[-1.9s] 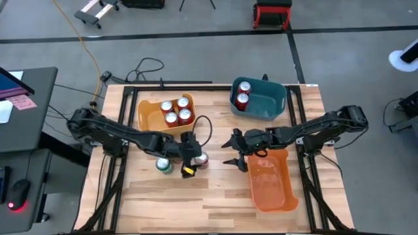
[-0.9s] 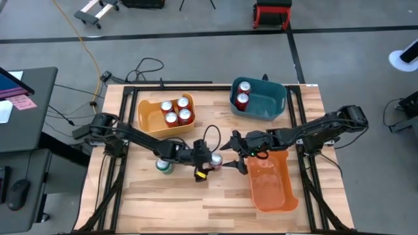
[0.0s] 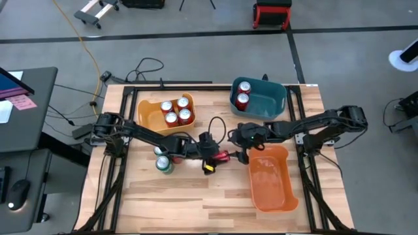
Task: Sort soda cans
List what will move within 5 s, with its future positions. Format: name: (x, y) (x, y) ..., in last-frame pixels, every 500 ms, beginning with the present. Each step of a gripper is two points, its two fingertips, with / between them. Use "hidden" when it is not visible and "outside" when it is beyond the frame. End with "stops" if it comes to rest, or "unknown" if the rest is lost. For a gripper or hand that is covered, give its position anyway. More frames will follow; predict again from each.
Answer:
red soda can: (219, 157) (218, 158) (219, 155) (218, 155) (227, 145) (228, 142) (226, 140) (226, 139) (226, 139) (232, 129) (245, 107)
robot's left gripper: (220, 147)/(222, 160) (215, 153)/(216, 166) (214, 153)/(216, 166) (214, 152)/(216, 163) (223, 141)/(225, 154) (231, 136)/(232, 150) (229, 135)/(231, 149) (230, 135)/(232, 149) (230, 134)/(232, 148) (230, 134)/(232, 148) (219, 127)/(224, 145)
robot's right gripper: (228, 156)/(228, 141) (230, 158)/(228, 143) (233, 159)/(231, 144) (234, 159)/(233, 144) (238, 155)/(236, 139) (243, 150)/(240, 132) (240, 148)/(236, 129) (241, 144)/(238, 125) (230, 148)/(226, 128) (229, 144)/(226, 130) (237, 122)/(238, 108)

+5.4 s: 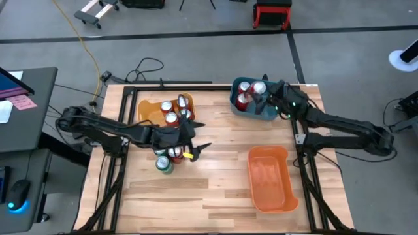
red soda can: (176, 155) (176, 155) (176, 155) (176, 155) (176, 155) (177, 155) (177, 154) (177, 154) (177, 154) (195, 154) (214, 154)
robot's left gripper: (206, 125)/(212, 143) (196, 126)/(204, 144) (194, 126)/(203, 143) (194, 128)/(202, 146) (193, 129)/(201, 147) (184, 131)/(191, 148) (174, 139)/(178, 156) (173, 143)/(177, 158) (177, 144)/(181, 157) (193, 143)/(195, 155) (219, 147)/(219, 160)
robot's right gripper: (249, 90)/(258, 82) (255, 86)/(264, 82) (252, 90)/(261, 85) (251, 91)/(261, 86) (250, 92)/(262, 86) (251, 89)/(262, 81) (252, 104)/(260, 92) (251, 107)/(258, 95) (251, 109)/(257, 97) (245, 121)/(250, 106) (238, 137)/(241, 122)

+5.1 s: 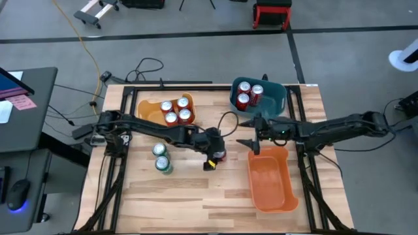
red soda can: (219, 154) (216, 154) (213, 154) (214, 153) (221, 150) (223, 148) (231, 136) (254, 99) (257, 102) (255, 102) (253, 102)
robot's left gripper: (223, 146)/(223, 160) (218, 144)/(218, 160) (207, 143)/(207, 159) (207, 141)/(209, 155) (212, 140)/(214, 152) (215, 139)/(217, 151) (210, 129)/(215, 141) (189, 125)/(195, 137) (177, 130)/(185, 142) stops
robot's right gripper: (236, 140)/(239, 125) (233, 139)/(236, 125) (226, 148)/(226, 133) (219, 154)/(218, 138) (219, 156)/(219, 140) (220, 153)/(221, 141) (228, 140)/(230, 129) (248, 100)/(255, 92) (252, 101)/(260, 95) (252, 100)/(261, 94) (248, 102)/(256, 96)

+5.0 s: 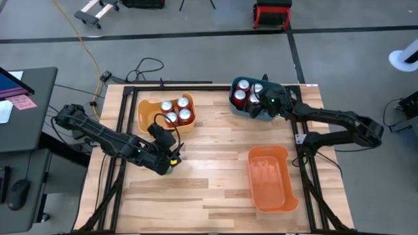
green soda can: hidden hidden hidden hidden hidden (161, 152) (161, 152) (163, 151) (166, 149) (172, 151) (187, 150)
green soda can: (165, 166) (165, 166) (165, 166) (165, 166) (165, 166) (165, 166) (165, 166) (165, 166) (167, 168) (172, 173) (174, 175)
robot's left gripper: (176, 130)/(184, 142) (176, 130)/(184, 142) (174, 134)/(181, 147) (164, 133)/(170, 143) (159, 130)/(159, 131) (149, 133)/(150, 133) (149, 136)/(149, 136) (156, 137)/(156, 137) (164, 139)/(164, 139) (171, 143)/(171, 143) (185, 143)/(185, 143)
robot's right gripper: (248, 102)/(256, 96) (246, 104)/(257, 96) (247, 104)/(257, 95) (253, 115)/(257, 105) (251, 123)/(251, 122) (246, 130)/(246, 130) (245, 131)/(245, 130) stops

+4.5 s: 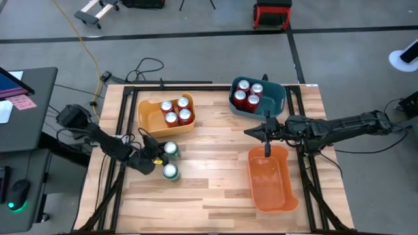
green soda can: (172, 151) (187, 150) (208, 154) (217, 159) (218, 160) (217, 160) (217, 159) (226, 152) (250, 138) (261, 149) (260, 157)
robot's left gripper: (171, 143)/(171, 143) (185, 143)/(185, 143) (208, 145)/(208, 145) (218, 152)/(218, 152) (219, 152)/(219, 152) (219, 152)/(219, 152) (218, 152)/(218, 152) (215, 149)/(215, 149) (215, 150)/(215, 150) (216, 148)/(216, 148) (212, 146)/(212, 146)
robot's right gripper: (245, 132)/(245, 132) (243, 132)/(243, 132) (231, 136)/(232, 132) (223, 158)/(222, 142) (220, 166)/(217, 148) (219, 168)/(215, 151) (218, 165)/(216, 153) (227, 158)/(225, 145) (253, 142)/(253, 130) (263, 157)/(263, 145) (259, 160)/(261, 149)

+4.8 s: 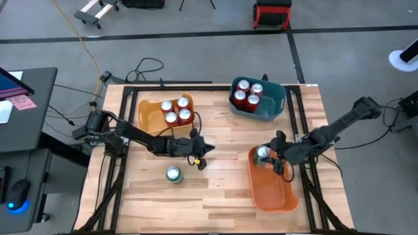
green soda can: (174, 175) (174, 175) (174, 175) (174, 175) (174, 175) (177, 174) (182, 172) (191, 172) (201, 170) stops
robot's left gripper: (215, 147)/(215, 147) (207, 144)/(207, 144) (191, 144)/(191, 149) (171, 149)/(173, 159) (163, 160)/(165, 173) (168, 166)/(170, 179) (175, 165)/(176, 177) (188, 167)/(189, 181) (199, 166)/(200, 179) (197, 166)/(199, 179) (195, 163)/(197, 177)
robot's right gripper: (261, 160)/(263, 148) (256, 162)/(257, 151) (255, 166)/(256, 150) (260, 162)/(259, 146) (261, 162)/(260, 145) (260, 162)/(259, 145) (260, 163)/(259, 145) (260, 163)/(259, 145) (262, 165)/(259, 147) (261, 165)/(259, 148) (254, 154)/(255, 137)

